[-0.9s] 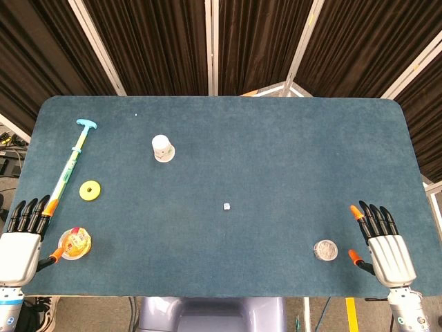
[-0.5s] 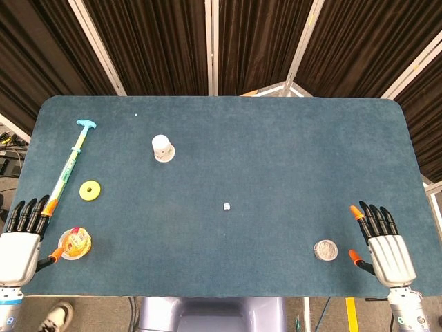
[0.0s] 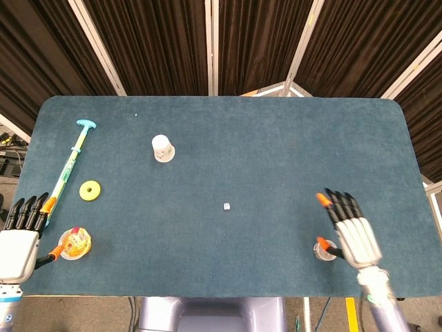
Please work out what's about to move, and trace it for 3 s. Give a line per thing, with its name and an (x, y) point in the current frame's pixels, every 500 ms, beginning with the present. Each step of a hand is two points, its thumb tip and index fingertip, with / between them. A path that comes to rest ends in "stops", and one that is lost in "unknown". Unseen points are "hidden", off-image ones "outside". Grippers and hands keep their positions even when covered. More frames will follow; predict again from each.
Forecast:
small white die: (227, 206) (227, 206) (227, 206) (227, 206) (225, 207) (229, 205) (238, 198)
left hand: (62, 246)/(55, 198) (55, 240)/(44, 191) (51, 237)/(39, 188) stops
right hand: (319, 239)/(318, 194) (265, 224)/(261, 196) (238, 219)/(234, 199) (232, 218)/(229, 202) (228, 215)/(226, 204) (230, 208)/(229, 201) (239, 201)/(238, 194)

